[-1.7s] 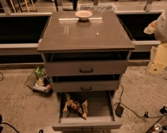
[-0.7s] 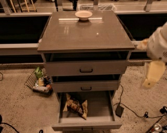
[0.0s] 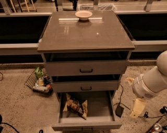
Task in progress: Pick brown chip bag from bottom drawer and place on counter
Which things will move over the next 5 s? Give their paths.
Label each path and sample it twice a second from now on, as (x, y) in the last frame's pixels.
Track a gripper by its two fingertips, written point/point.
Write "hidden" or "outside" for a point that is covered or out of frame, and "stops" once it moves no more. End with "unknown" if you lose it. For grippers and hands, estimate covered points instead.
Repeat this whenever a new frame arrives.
robot gripper with yellow fingers: (126, 80)/(132, 117) (120, 82)/(125, 116) (114, 84)/(118, 115) (109, 87)/(112, 114) (107, 90)/(111, 117) (104, 94)/(109, 119) (98, 100)/(103, 123) (96, 101)/(101, 123) (93, 100)/(97, 121) (90, 99)/(94, 120) (89, 98)/(91, 118)

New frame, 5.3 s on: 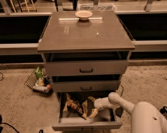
brown chip bag: (76, 107) (76, 107) (76, 107) (75, 107) (75, 106) (75, 105) (76, 104) (80, 105) (81, 107) (80, 107) (80, 108)
robot gripper with yellow fingers: (88, 97)/(89, 118) (85, 97)/(85, 117) (83, 97)/(82, 117) (80, 97)/(79, 116) (79, 99)/(77, 114) (79, 101)/(77, 110) (80, 103)/(79, 108) (85, 103)/(84, 109) (87, 104)/(85, 111) (87, 104)/(86, 112) (87, 104)/(87, 112)

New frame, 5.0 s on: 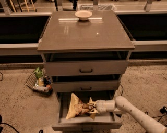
brown chip bag: (80, 108) (80, 108) (80, 107) (85, 102) (92, 95) (96, 87) (99, 79) (103, 62) (104, 52) (105, 41) (107, 31)
robot gripper with yellow fingers: (87, 104)/(87, 112) (87, 104)/(87, 113) (86, 103)/(87, 112) (91, 97)/(93, 106) (98, 89)/(101, 99) (103, 81)/(107, 91) (106, 75)/(110, 84) (110, 56)/(114, 66) (111, 46)/(115, 56) (112, 35)/(116, 45) (114, 25)/(118, 35)

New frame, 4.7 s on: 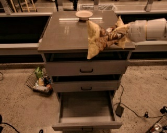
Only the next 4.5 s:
brown chip bag: (106, 38) (108, 28) (107, 25) (105, 25) (104, 23) (102, 22) (99, 23) (98, 24) (97, 26) (97, 28)
robot gripper with yellow fingers: (112, 31)/(116, 42) (115, 21)/(118, 32) (115, 18)/(118, 30) (112, 18)/(115, 29) (110, 16)/(114, 27) (108, 15)/(111, 25) (106, 16)/(108, 26) (104, 16)/(106, 28) (102, 15)/(105, 31) (100, 13)/(104, 32)

